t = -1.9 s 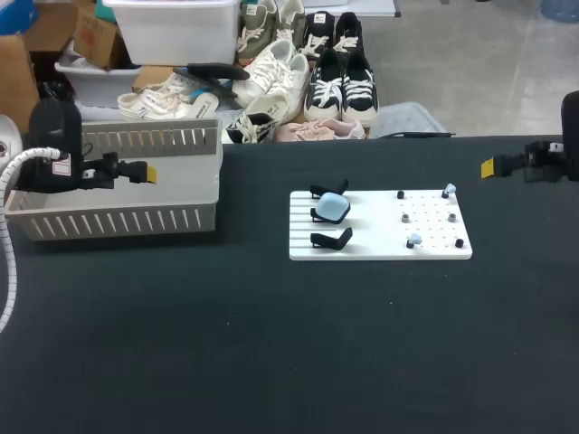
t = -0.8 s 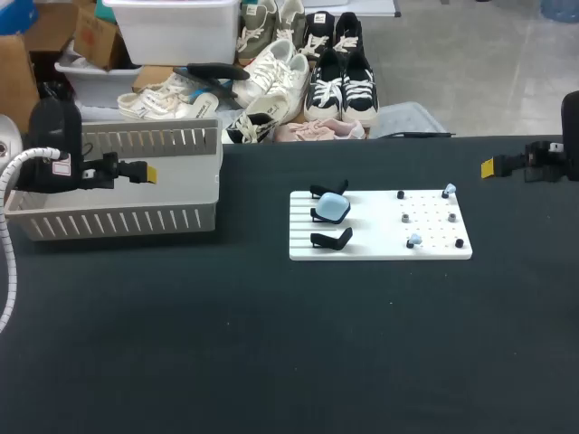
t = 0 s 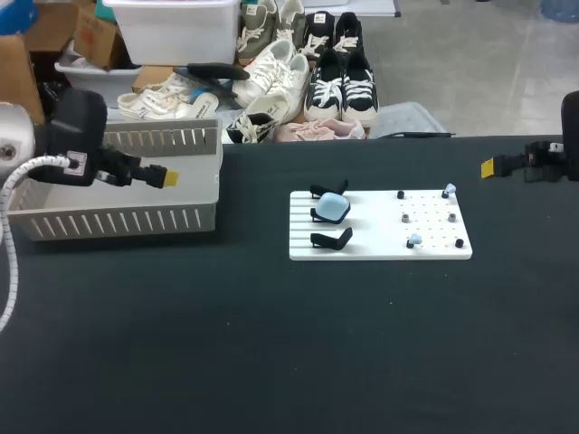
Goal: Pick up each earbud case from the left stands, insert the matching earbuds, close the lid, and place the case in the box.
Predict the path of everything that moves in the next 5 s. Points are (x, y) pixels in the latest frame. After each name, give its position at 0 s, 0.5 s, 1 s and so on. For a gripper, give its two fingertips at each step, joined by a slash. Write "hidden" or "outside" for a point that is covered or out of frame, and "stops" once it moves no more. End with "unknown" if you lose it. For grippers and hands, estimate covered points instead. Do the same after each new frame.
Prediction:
robot's left gripper: (136, 165)/(172, 178) (176, 155)/(195, 188) (180, 153)/(191, 184) (231, 162)/(239, 197) (273, 170)/(278, 206) (301, 181)/(304, 215) (309, 189)/(312, 223) (322, 190)/(325, 223) (321, 193)/(325, 225) stops

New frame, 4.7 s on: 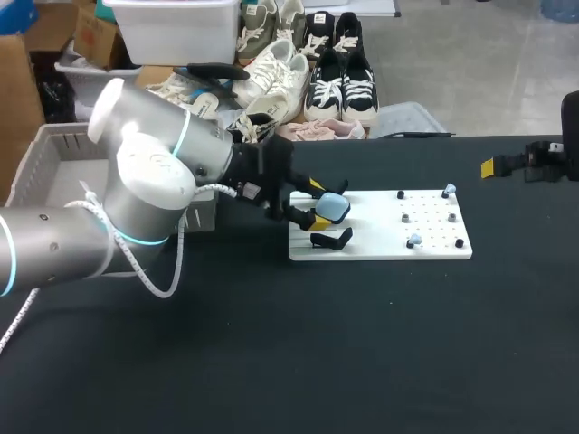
light blue earbud case: (332, 207) (332, 207) (332, 207) (332, 207) (332, 207) (332, 207) (332, 204) (333, 190) (334, 161) (349, 151) (359, 149)
robot's left gripper: (321, 194)/(326, 225) (321, 197)/(326, 221) (322, 200)/(327, 221) (323, 201)/(327, 220) (325, 203)/(328, 217) (327, 205)/(329, 216) (327, 206)/(329, 215) (329, 192)/(330, 201) (330, 157)/(331, 167) (343, 150)/(344, 160) (356, 143)/(357, 154)
robot's right gripper: (485, 172)/(525, 175) (485, 172)/(525, 175) (485, 172)/(525, 175) (485, 172)/(525, 175) (485, 172)/(525, 175) (485, 172)/(525, 175) (485, 172)/(525, 175) (485, 172)/(525, 175) (452, 171)/(490, 169) (392, 171)/(428, 164) (375, 172)/(409, 166)

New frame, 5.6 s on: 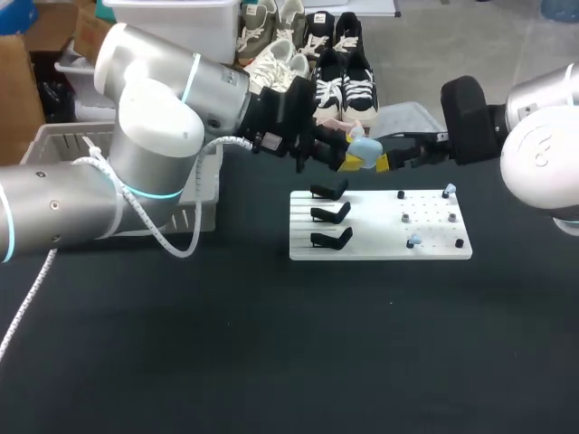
light blue earbud case: (365, 153) (363, 151) (361, 150) (360, 155) (363, 169) (368, 186) (371, 190) (367, 188) stops
robot's left gripper: (360, 152)/(360, 163) (363, 155)/(363, 166) (359, 158)/(359, 169) (353, 148)/(354, 158) (361, 175)/(364, 186) (367, 191)/(369, 202) stops
robot's right gripper: (379, 166)/(411, 161) (377, 161)/(408, 157) (386, 152)/(417, 147) (411, 173)/(444, 171) (420, 184)/(454, 183) (426, 182)/(459, 182) (427, 183)/(461, 182) (429, 186)/(463, 185) (450, 179)/(484, 166) (455, 182)/(488, 158) (448, 196)/(479, 170)

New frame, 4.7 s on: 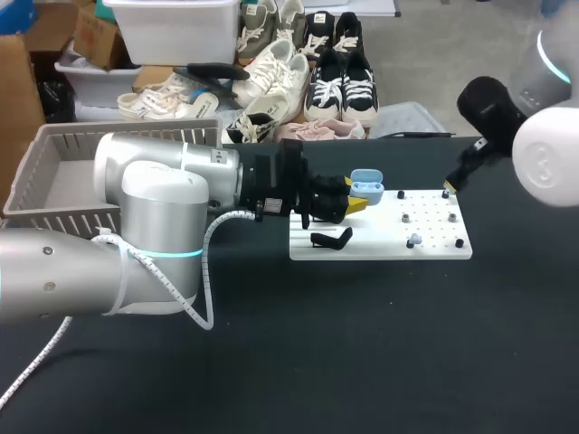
robot's right gripper: (452, 187)/(485, 161) (448, 198)/(476, 176) (448, 196)/(473, 178) (449, 197)/(468, 184) (449, 198)/(464, 187) (448, 196)/(461, 187) stops

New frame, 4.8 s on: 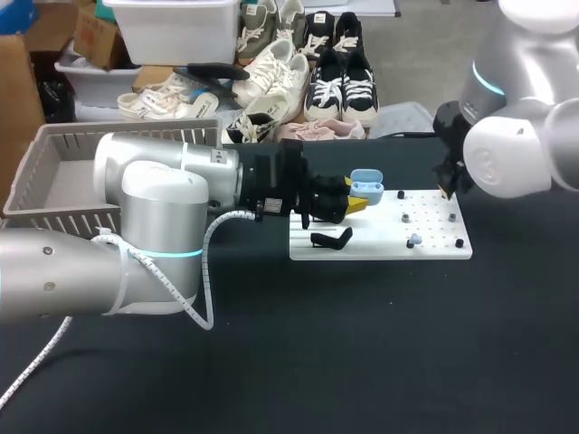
light blue earbud: hidden hidden hidden hidden hidden hidden hidden hidden (485, 195) (445, 185) (417, 182)
robot's right gripper: (448, 195)/(461, 189) (446, 194)/(458, 188) (449, 196)/(456, 193) (450, 197)/(456, 194) (452, 187)/(458, 184) (456, 188)/(462, 185) (456, 188)/(462, 185) (473, 189)/(481, 188) (480, 199)/(489, 200) (441, 190)/(450, 193) (398, 183)/(407, 186)

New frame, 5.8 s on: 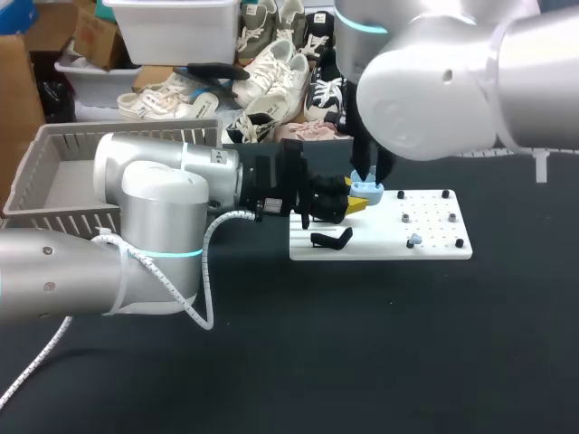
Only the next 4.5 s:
robot's right gripper: (370, 179)/(378, 181) (372, 185)/(381, 187) (371, 184)/(380, 186) (370, 185)/(378, 187) (370, 187)/(379, 189) (373, 187)/(382, 190) (373, 187)/(382, 189) (372, 188)/(380, 191) stops

